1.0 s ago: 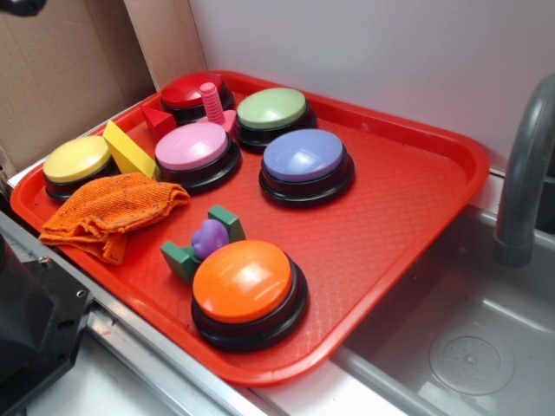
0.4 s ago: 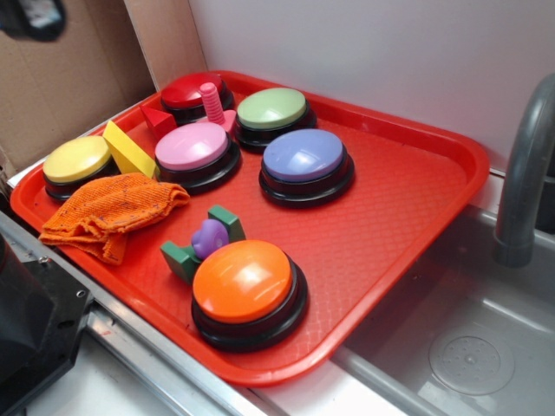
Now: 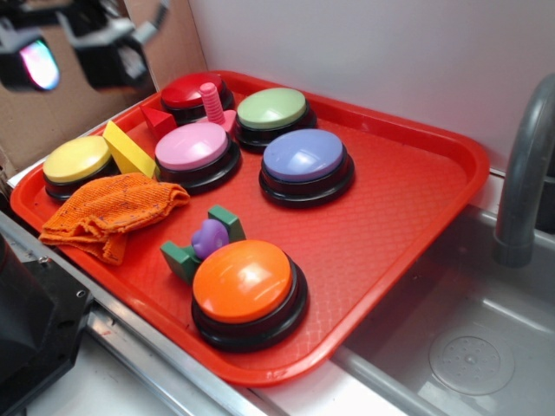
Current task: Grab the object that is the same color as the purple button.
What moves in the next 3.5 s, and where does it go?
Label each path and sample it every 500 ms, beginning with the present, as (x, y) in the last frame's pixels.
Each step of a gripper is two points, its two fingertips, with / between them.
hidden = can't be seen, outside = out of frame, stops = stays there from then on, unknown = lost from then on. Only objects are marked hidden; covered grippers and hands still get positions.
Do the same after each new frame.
purple rubber duck: (210, 239) (210, 239) (210, 239) (210, 239) (210, 239) (207, 237) (195, 228) (129, 125)
robot's right gripper: (61, 101)/(131, 98) (135, 177)/(212, 173) (163, 215)/(238, 208) (177, 240)/(251, 237) (183, 244)/(254, 240) (201, 245)/(243, 242) (190, 226)/(221, 227) (134, 126)/(161, 131)

